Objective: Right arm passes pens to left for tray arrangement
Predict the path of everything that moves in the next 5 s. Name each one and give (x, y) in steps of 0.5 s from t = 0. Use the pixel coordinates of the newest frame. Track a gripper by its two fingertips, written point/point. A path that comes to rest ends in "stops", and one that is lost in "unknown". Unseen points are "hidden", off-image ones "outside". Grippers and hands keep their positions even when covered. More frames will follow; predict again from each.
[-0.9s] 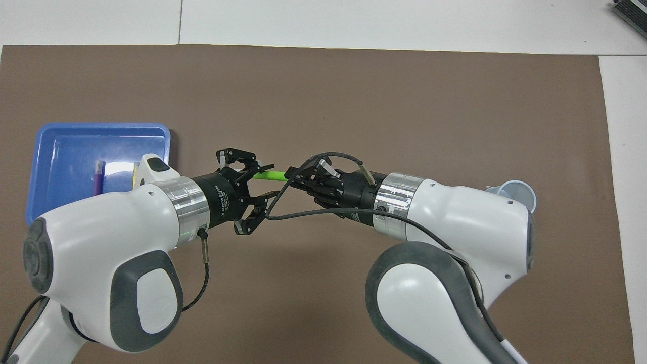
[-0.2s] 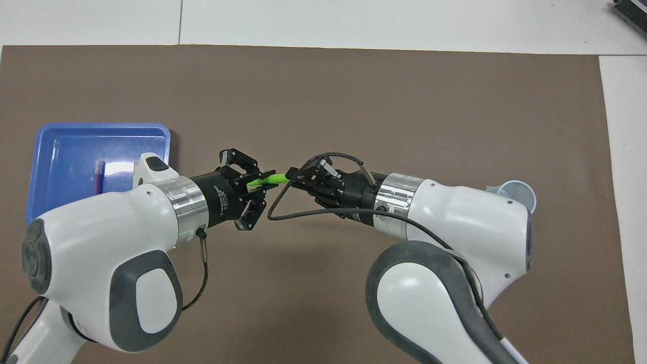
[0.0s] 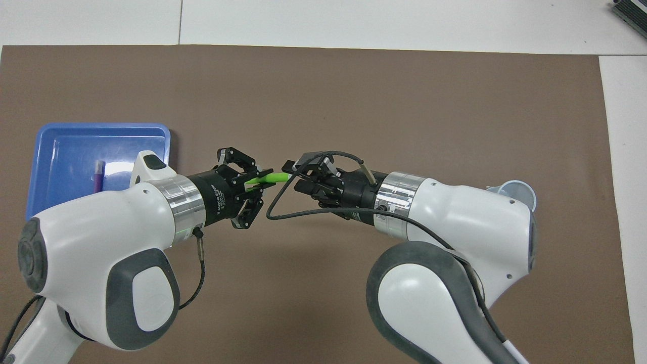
green pen: (270, 179) (217, 190) (160, 213) (106, 222) (83, 213) (75, 205) (72, 199) stops
robot's left gripper: (268, 170)/(270, 179) (227, 182)/(225, 191) (168, 210)/(162, 216) (113, 224)/(105, 226) (87, 216)/(79, 217) (81, 207)/(73, 208) (78, 201)/(71, 201) (74, 196)/(67, 196) (85, 195)/(52, 196) (76, 186)/(39, 187) (70, 172)/(28, 175)
robot's right gripper: (296, 184)/(286, 169) (319, 196)/(294, 167) (396, 203)/(358, 205) (483, 189)/(448, 205) (522, 186)/(486, 202) (543, 170)/(503, 189) (555, 148)/(511, 165) (584, 140)/(538, 153) (584, 138)/(537, 152) (579, 139)/(529, 152) (601, 149)/(548, 161)

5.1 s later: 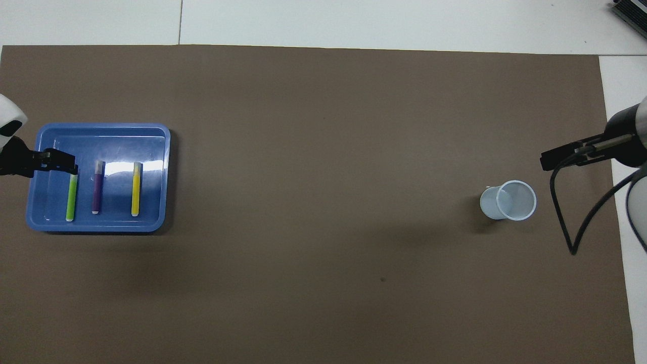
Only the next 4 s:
robot's left gripper: (72, 168)/(30, 171) (91, 150)/(46, 154) (96, 155)/(47, 156) (97, 176)/(42, 176) (83, 197)/(25, 199) (82, 199)/(25, 200) (82, 199)/(24, 200) (79, 186)/(22, 188) (79, 185)/(23, 188)
robot's right gripper: (599, 151)/(546, 163) (586, 159)/(536, 170) (588, 156)/(538, 167) (595, 156)/(544, 166) (601, 157)/(550, 166) (592, 155)/(541, 165) (593, 156)/(543, 166) (609, 155)/(555, 165) (607, 156)/(553, 166)

